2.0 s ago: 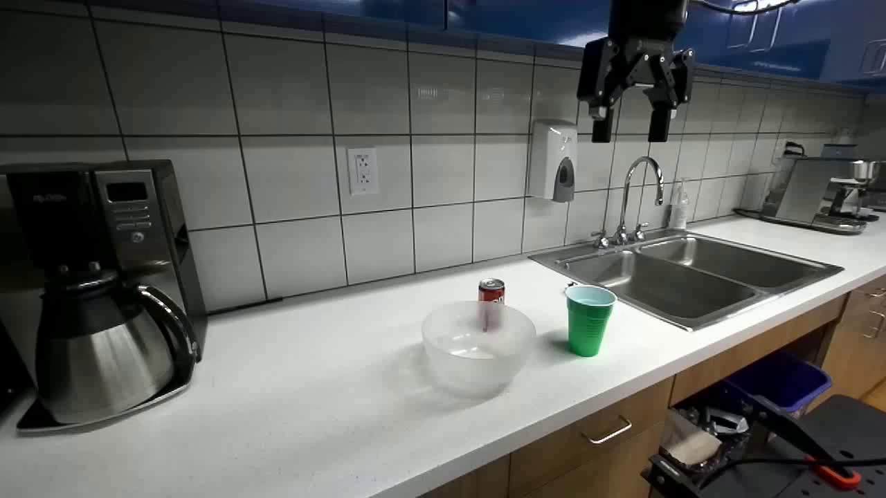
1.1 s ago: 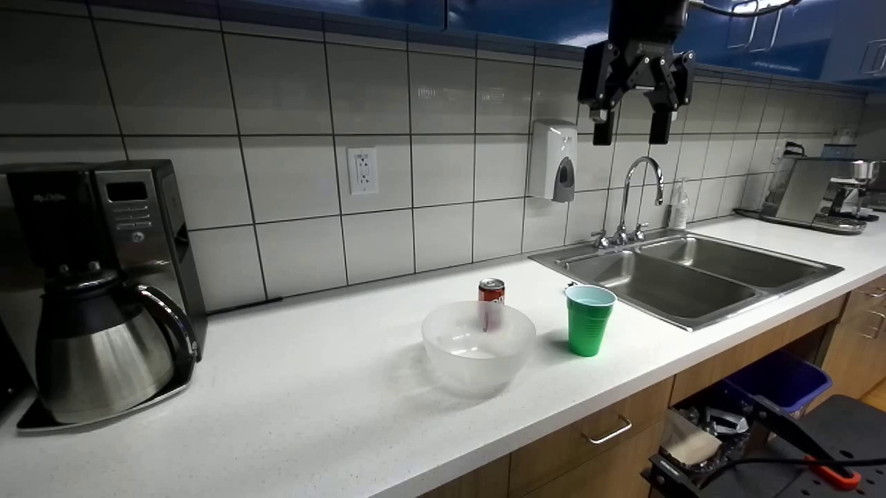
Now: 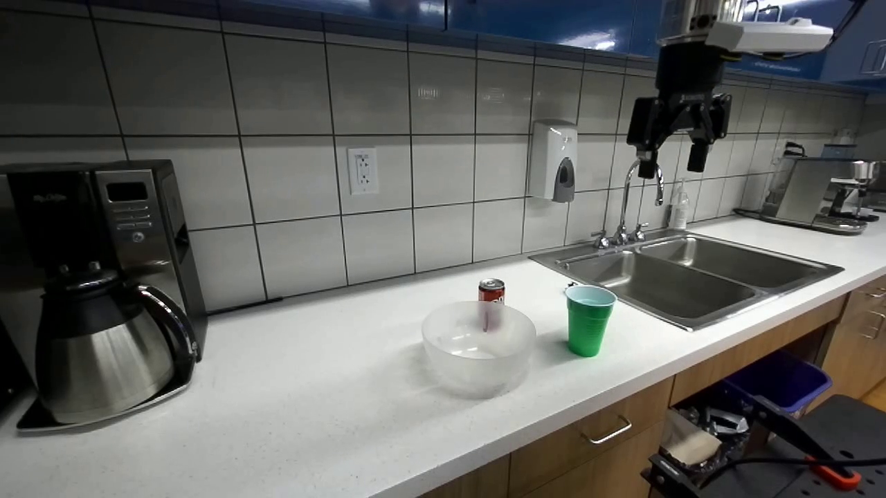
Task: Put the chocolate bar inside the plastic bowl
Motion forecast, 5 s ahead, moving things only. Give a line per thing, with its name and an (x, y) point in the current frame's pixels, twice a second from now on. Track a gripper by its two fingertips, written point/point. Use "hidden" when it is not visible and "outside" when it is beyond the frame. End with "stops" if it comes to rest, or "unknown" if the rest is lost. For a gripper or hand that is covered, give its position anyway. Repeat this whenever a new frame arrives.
gripper: (691, 170)/(648, 178) (697, 188)/(659, 194) (689, 203)/(658, 212) (682, 221)/(654, 230) (665, 238)/(640, 247) (640, 246)/(615, 254) (629, 261)/(601, 267) (613, 271)/(583, 275) (606, 285)/(575, 288) (602, 290)/(572, 293) (599, 294)/(571, 296)

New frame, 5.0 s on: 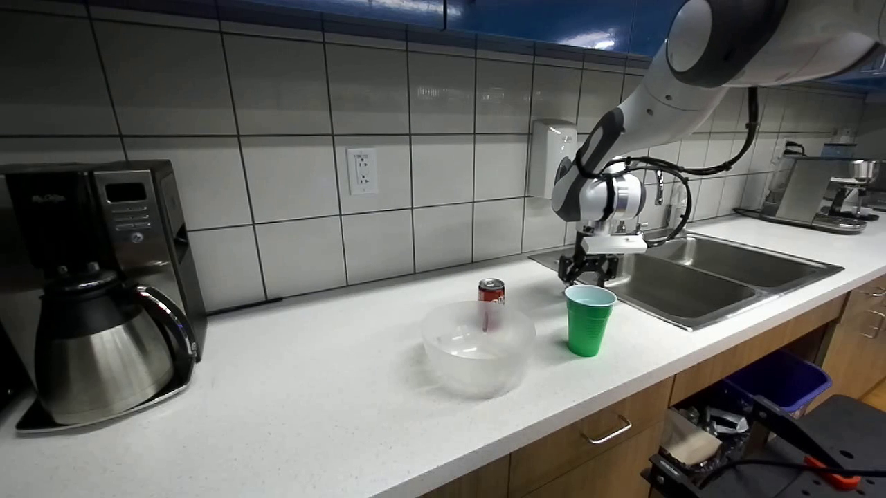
dark-wrapped chocolate bar: (584, 295) (584, 295) (587, 293) (595, 270) (606, 258) (615, 251) (612, 253) (582, 260) (540, 269) (511, 284) (498, 304)
gripper: (599, 294)/(571, 296) (590, 299)/(578, 300) (590, 294)/(580, 295) (596, 271)/(585, 271) (605, 254)/(594, 254) (616, 251)/(604, 252) (610, 254)/(599, 256) (575, 260)/(565, 264) (530, 266)/(519, 270) (504, 281)/(494, 286) (489, 304)/(479, 309)

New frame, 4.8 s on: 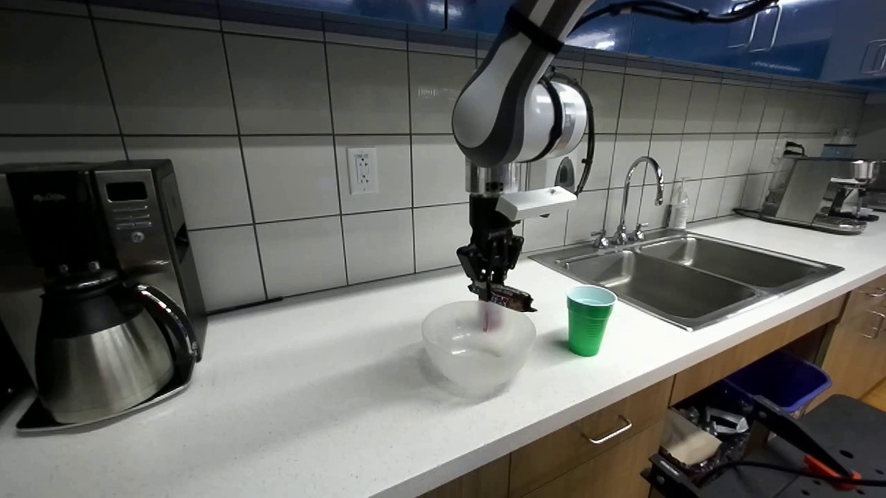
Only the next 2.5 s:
dark-wrapped chocolate bar: (501, 296) (494, 315) (486, 335) (472, 353) stops
gripper: (496, 295)/(485, 299) (483, 318)/(473, 324) (483, 332)/(473, 337) (488, 325)/(465, 338) (493, 313)/(461, 329) (509, 291)/(476, 306)

